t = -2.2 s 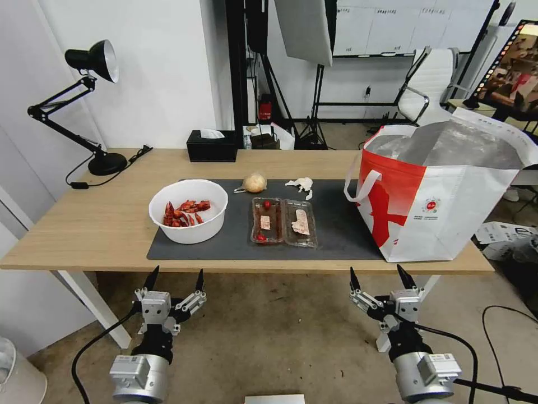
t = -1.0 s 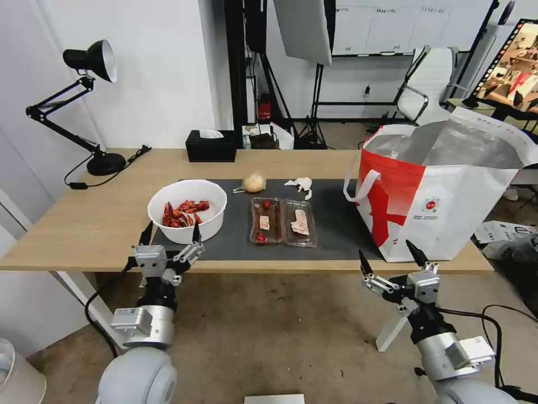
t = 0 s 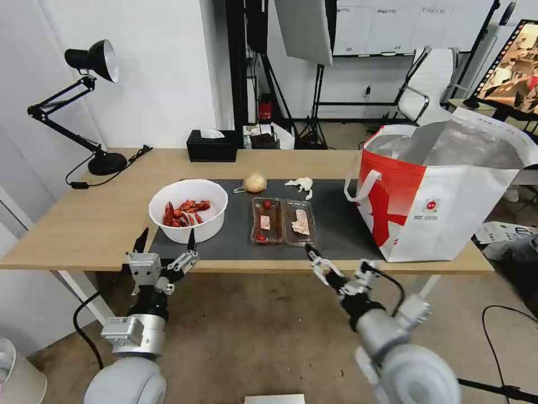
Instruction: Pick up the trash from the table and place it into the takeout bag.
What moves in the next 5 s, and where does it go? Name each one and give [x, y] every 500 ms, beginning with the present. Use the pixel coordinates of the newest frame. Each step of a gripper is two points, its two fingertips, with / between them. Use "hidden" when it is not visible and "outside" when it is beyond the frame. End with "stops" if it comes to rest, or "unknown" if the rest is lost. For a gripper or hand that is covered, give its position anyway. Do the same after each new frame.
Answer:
clear plastic clamshell container: [283, 222] [283, 222] [283, 222] [283, 222] [274, 215] [268, 218] stops
robot's left gripper: [146, 230]/[194, 230] [137, 233]/[185, 233] [133, 237]/[181, 237] [135, 237]/[183, 237] [134, 238]/[182, 238] [132, 239]/[180, 239] [151, 231]/[194, 228] [199, 244]/[228, 233] [216, 245]/[242, 233] [234, 234]/[257, 220] [241, 234]/[263, 217]
robot's right gripper: [334, 263]/[311, 246] [292, 256]/[274, 232] [287, 248]/[271, 223] [294, 249]/[279, 223] [299, 221]/[281, 198] [272, 229]/[251, 209] [289, 173]/[266, 175] [258, 183]/[254, 186] [264, 194]/[264, 195] [276, 197]/[276, 197] [278, 202]/[278, 202]

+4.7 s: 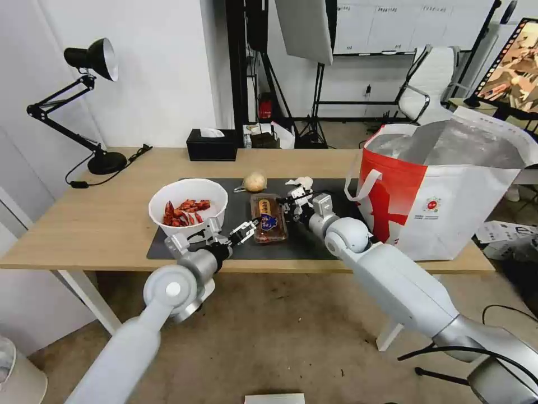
clear plastic clamshell container: [269, 218] [269, 218] [269, 218] [268, 218] [273, 202] [302, 123] [367, 80] [434, 110] [433, 146] hidden hidden
robot's left gripper: [238, 234]/[260, 217] [244, 234]/[265, 218] [251, 234]/[268, 219] [256, 228]/[262, 222] [260, 223]/[260, 223] [252, 150]/[252, 150] [374, 85]/[374, 85] [407, 124]/[407, 124] [409, 126]/[422, 137] [305, 114]/[342, 131] [197, 185]/[238, 200]
robot's right gripper: [278, 199]/[278, 199] [278, 203]/[278, 203] [280, 204]/[280, 204] [279, 204]/[279, 204] [284, 192]/[284, 192] [331, 187]/[318, 189] [348, 219]/[315, 227] [347, 224]/[313, 233] [360, 224]/[326, 233] [379, 210]/[340, 218] [397, 219]/[355, 226]

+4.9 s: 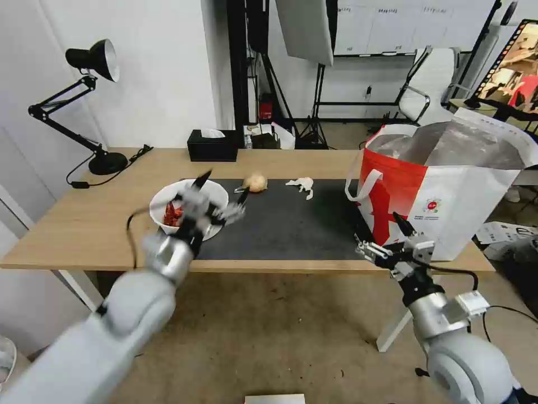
crumpled white tissue: [302, 186] [302, 186] [302, 186] [302, 186] [302, 186] [302, 186] [302, 186] [302, 186] [302, 185] [300, 161] hidden
robot's left gripper: [212, 167]/[251, 183] [164, 252]/[206, 260] [168, 255]/[209, 262] [168, 255]/[209, 262] [163, 254]/[204, 260] [149, 251]/[192, 256] [151, 255]/[193, 259] [152, 257]/[194, 262] [154, 258]/[197, 263] stops
robot's right gripper: [394, 213]/[353, 220] [402, 258]/[360, 263] [396, 266]/[355, 271] [360, 249]/[324, 258] [308, 212]/[278, 223] [302, 170]/[272, 172] [323, 170]/[295, 171] [323, 184]/[298, 184] [314, 188]/[303, 187] [304, 162]/[303, 162] [366, 99]/[366, 99]

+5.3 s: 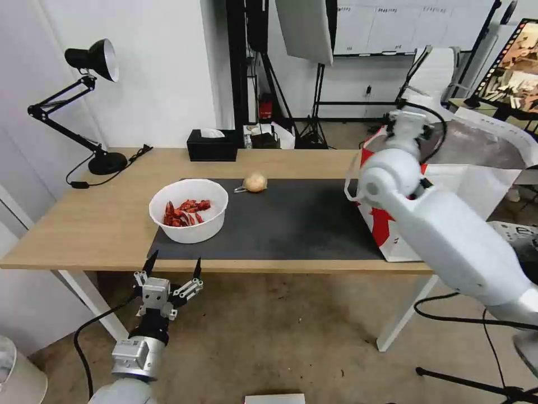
robot's left gripper: [155, 253]/[200, 259] [161, 253]/[205, 259] [162, 253]/[207, 260] [162, 247]/[208, 254] [162, 267]/[207, 272] [166, 272]/[210, 278] [170, 269]/[213, 276] [165, 270]/[209, 276] [157, 275]/[200, 279] [158, 276]/[200, 280] [152, 276]/[196, 279]
robot's right gripper: [419, 110]/[419, 110] [434, 128]/[415, 125] [438, 125]/[395, 117] [379, 139]/[340, 146] [365, 251]/[330, 262] [362, 263]/[327, 273] [346, 238]/[313, 248] [301, 181]/[272, 189] [262, 163]/[236, 171] [270, 174]/[245, 183] [267, 179]/[249, 186]

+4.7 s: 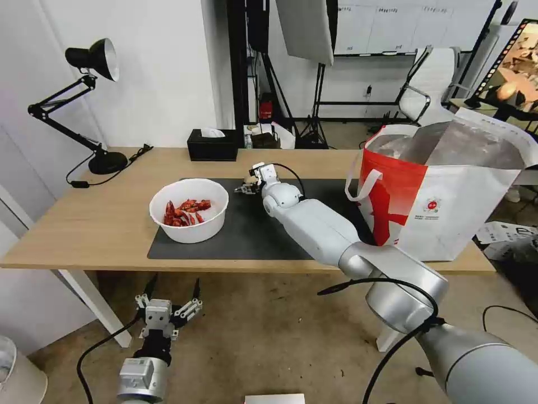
yellow onion: [254, 183] [254, 183] [319, 146] [389, 110] [432, 125] hidden hidden hidden hidden hidden hidden
robot's left gripper: [156, 276]/[199, 280] [150, 276]/[195, 279] [150, 269]/[196, 272] [151, 258]/[200, 262] [158, 258]/[207, 263] [155, 258]/[206, 263] [154, 256]/[205, 261] [138, 256]/[191, 258] [143, 261]/[195, 263] [145, 262]/[196, 265] [124, 228]/[171, 225]
robot's right gripper: [269, 173]/[244, 182] [264, 179]/[252, 183] [299, 147]/[297, 148] [390, 110]/[388, 111] [450, 129]/[436, 129] [463, 134]/[421, 136] [432, 129]/[386, 128] [363, 178]/[327, 188] [384, 245]/[346, 251] [383, 256]/[346, 261] [383, 255]/[345, 260]

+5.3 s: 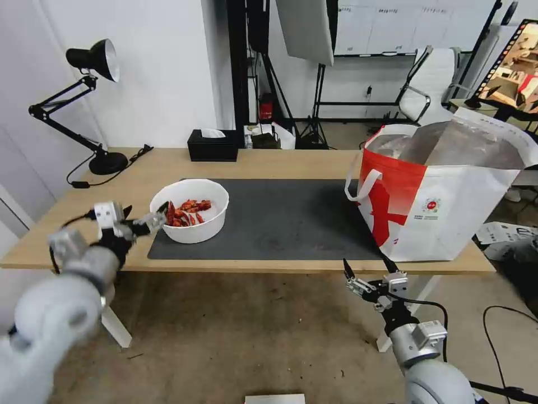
white bowl of crayfish shells: [188, 210] [188, 210] [187, 209] [188, 211] [208, 187] [292, 144] [390, 98] [418, 117] [430, 152] [403, 183] [412, 187]
robot's left gripper: [128, 210]/[167, 205] [128, 211]/[159, 202] [147, 221]/[169, 212] [156, 217]/[162, 214] [170, 196]/[170, 196] [251, 124]/[251, 124] [345, 80]/[345, 80] [373, 90]/[373, 90] [390, 127]/[391, 128] [382, 140]/[402, 147] [335, 98]/[377, 107]

